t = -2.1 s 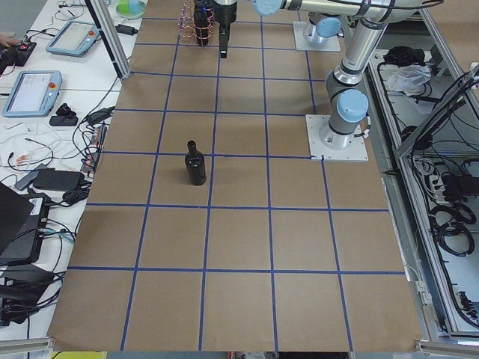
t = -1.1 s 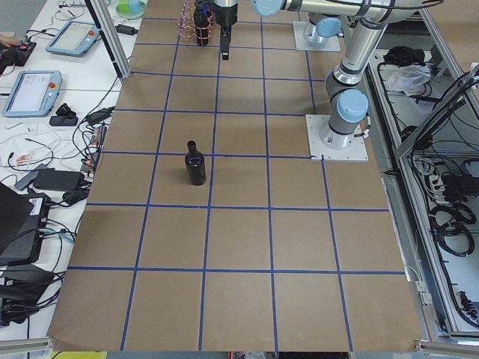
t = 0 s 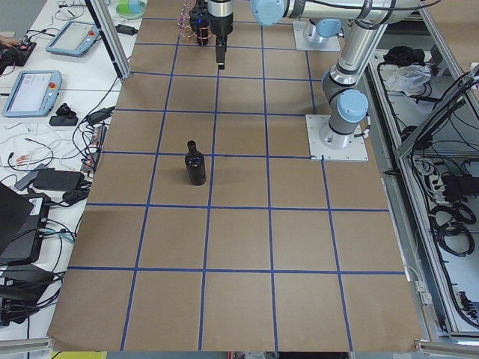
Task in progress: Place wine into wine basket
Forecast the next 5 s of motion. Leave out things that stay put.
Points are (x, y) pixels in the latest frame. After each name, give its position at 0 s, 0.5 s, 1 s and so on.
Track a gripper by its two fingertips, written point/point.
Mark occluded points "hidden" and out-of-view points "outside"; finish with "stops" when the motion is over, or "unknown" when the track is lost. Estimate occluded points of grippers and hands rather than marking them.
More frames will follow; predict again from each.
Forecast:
dark wine bottle: (195, 165) (195, 165) (195, 165) (195, 165) (195, 165) (195, 165) (195, 165) (195, 165) (195, 165) (195, 165) (193, 156)
robot's left gripper: (221, 71)/(223, 55) (209, 93)/(211, 76) (200, 116)/(204, 97) (189, 135)/(193, 115) (184, 145)/(189, 126) (185, 151)/(189, 132) (186, 156)/(190, 137) (187, 157)/(191, 139) (189, 158)/(192, 141) (192, 157)/(194, 145) (195, 156)/(196, 149)

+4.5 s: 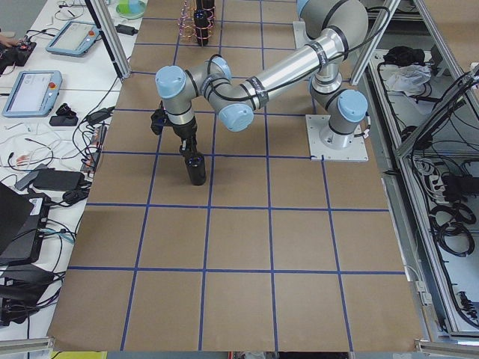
dark wine bottle: (195, 165) (193, 155) (191, 145) (191, 133) (200, 109) (209, 86) (221, 76) (233, 74) (246, 73) (249, 73) (250, 74)
robot's left gripper: (192, 157)/(195, 145) (195, 156)/(196, 149) (194, 146)/(195, 140) (189, 117)/(190, 111) (196, 87)/(196, 81) (209, 66)/(208, 61) (227, 58)/(227, 53) (240, 56)/(240, 52) (247, 59)/(247, 54) (249, 62)/(250, 57) (250, 63)/(250, 58)

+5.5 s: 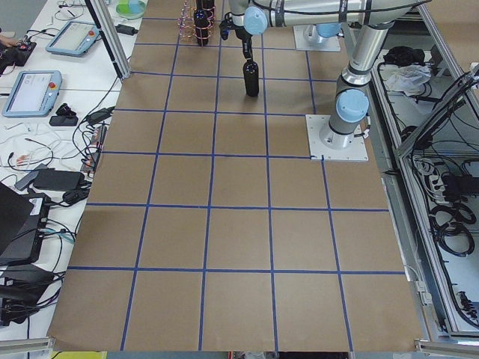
robot's left gripper: (250, 63)/(250, 58) (250, 63)/(250, 54) (248, 57)/(248, 43) (234, 47)/(233, 32) (221, 65)/(220, 48) (218, 74)/(217, 57) (218, 77)/(217, 60) (220, 80)/(219, 64) (221, 83)/(220, 67) stops
robot's right gripper: outside outside outside outside outside (235, 12)/(236, 1) (240, 40)/(241, 27) (247, 53)/(247, 40) (254, 62)/(253, 49) (255, 64)/(254, 52) (254, 62)/(254, 58)

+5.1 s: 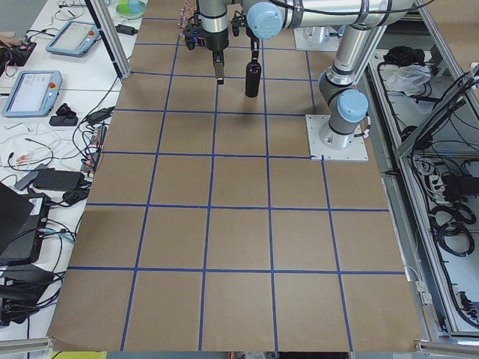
dark wine bottle: (253, 76) (245, 62) (239, 53) hidden hidden hidden hidden hidden hidden hidden hidden
robot's right gripper: (254, 63)/(254, 58) (248, 55)/(248, 51) (238, 29)/(238, 25) outside outside outside outside outside outside outside outside

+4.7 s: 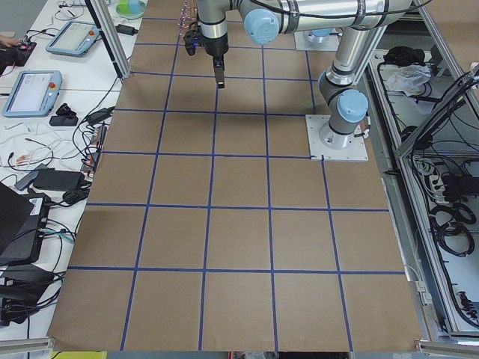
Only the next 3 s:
robot's left gripper: (222, 88)/(221, 72) (222, 85)/(221, 69) (224, 73)/(222, 56) (227, 63)/(226, 47) stops

